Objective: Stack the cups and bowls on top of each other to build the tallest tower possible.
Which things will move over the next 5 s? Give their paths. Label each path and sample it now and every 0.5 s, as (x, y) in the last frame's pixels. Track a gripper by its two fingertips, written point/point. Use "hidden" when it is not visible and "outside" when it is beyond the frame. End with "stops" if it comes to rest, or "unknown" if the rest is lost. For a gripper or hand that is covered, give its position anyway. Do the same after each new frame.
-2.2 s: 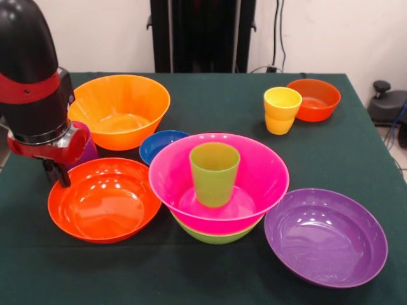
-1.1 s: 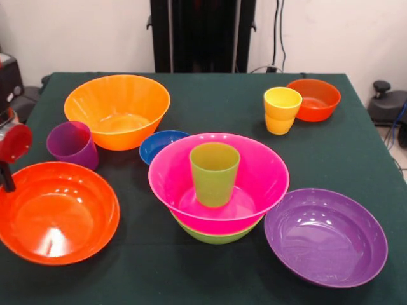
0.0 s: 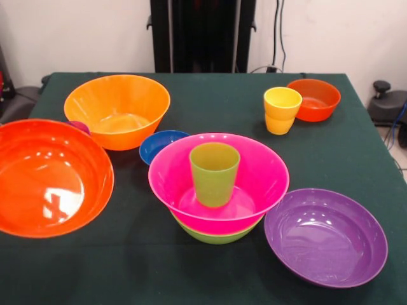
red-orange shallow bowl: (40, 179) (73, 132) (113, 91) (164, 76) (179, 93) (185, 97) (200, 97) (241, 112) (275, 143) (293, 162) (298, 152)
gripper: outside outside (47, 61)/(47, 61) (106, 40)/(106, 40) (128, 58)/(128, 58) (136, 65)/(136, 65) (143, 61)/(143, 61) (178, 72)/(178, 72) (222, 108)/(222, 108) (231, 132)/(231, 132) (251, 127)/(251, 127)

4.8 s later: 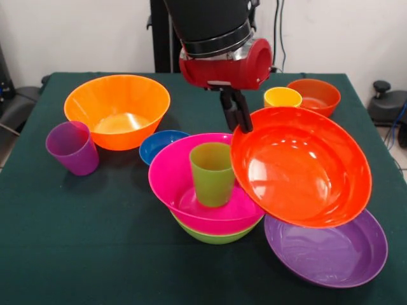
red-orange shallow bowl: (301, 167) (295, 138) (244, 115) (194, 118) (203, 120) (170, 139) (151, 150) (153, 148) (154, 147) (154, 146) (153, 141)
gripper: (240, 132)/(240, 132) (253, 112)/(253, 112) (193, 74)/(193, 74) (139, 75)/(139, 75) (156, 78)/(156, 78) (132, 96)/(132, 96) (113, 109)/(113, 109) (116, 109)/(116, 109) (114, 107)/(114, 107) stops

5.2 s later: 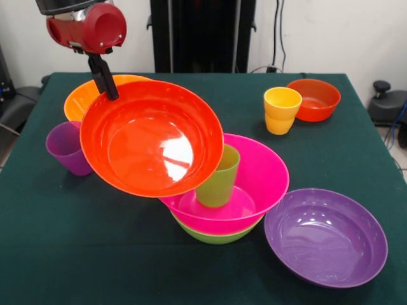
red-orange shallow bowl: (152, 139) (161, 125) (173, 119) (193, 123) (206, 128) (209, 131) (211, 145) (233, 148) (255, 148) (241, 148) (201, 146)
gripper: (111, 100)/(111, 100) (116, 85)/(116, 85) (127, 80)/(127, 80) (147, 86)/(147, 86) (163, 92)/(163, 92) (164, 94)/(164, 94) (165, 107)/(165, 107) (183, 115)/(183, 115) (206, 112)/(206, 112) (202, 113)/(202, 113) (159, 109)/(159, 109)

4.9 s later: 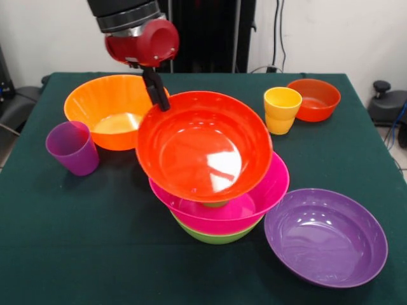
red-orange shallow bowl: (204, 147) (193, 145) (214, 142) (220, 141) (223, 142) (225, 145) (211, 139) (206, 138) (210, 140) (214, 140) (217, 140)
gripper: (163, 109)/(163, 109) (153, 107)/(153, 107) (172, 106)/(172, 106) (177, 107)/(177, 107) (180, 108)/(180, 108) (181, 110)/(181, 110) (171, 105)/(171, 105) (165, 102)/(165, 102) (170, 106)/(170, 106) (173, 108)/(173, 108) (175, 108)/(175, 108)

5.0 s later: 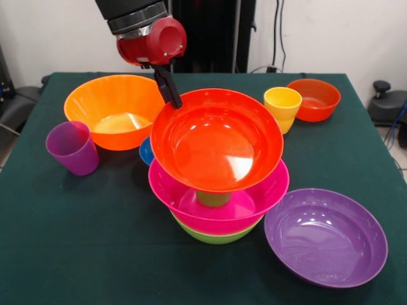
red-orange shallow bowl: (217, 140) (227, 131) (235, 130) (235, 138) (225, 154) (210, 175) (200, 179) (196, 179) (195, 152) (182, 123) (177, 120)
gripper: (175, 108)/(175, 108) (184, 99)/(184, 99) (193, 98)/(193, 98) (197, 107)/(197, 107) (188, 123)/(188, 123) (165, 149)/(165, 149) (147, 173)/(147, 173) (142, 176)/(142, 176) (148, 145)/(148, 145) (136, 97)/(136, 97) (138, 94)/(138, 94)

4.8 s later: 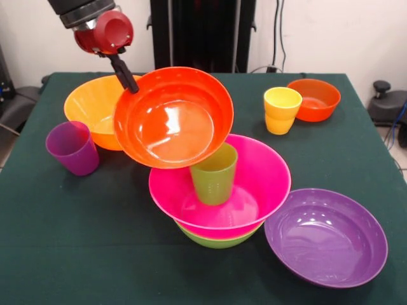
red-orange shallow bowl: (173, 118) (182, 123) (202, 128) (231, 131) (232, 129) (210, 135) (201, 138) (200, 139) (207, 143) stops
gripper: (133, 92)/(133, 92) (147, 98)/(147, 98) (167, 100)/(167, 100) (195, 105)/(195, 105) (192, 112)/(192, 112) (171, 116)/(171, 116) (157, 118)/(157, 118) (153, 119)/(153, 119) (167, 121)/(167, 121) (168, 124)/(168, 124) (161, 124)/(161, 124)

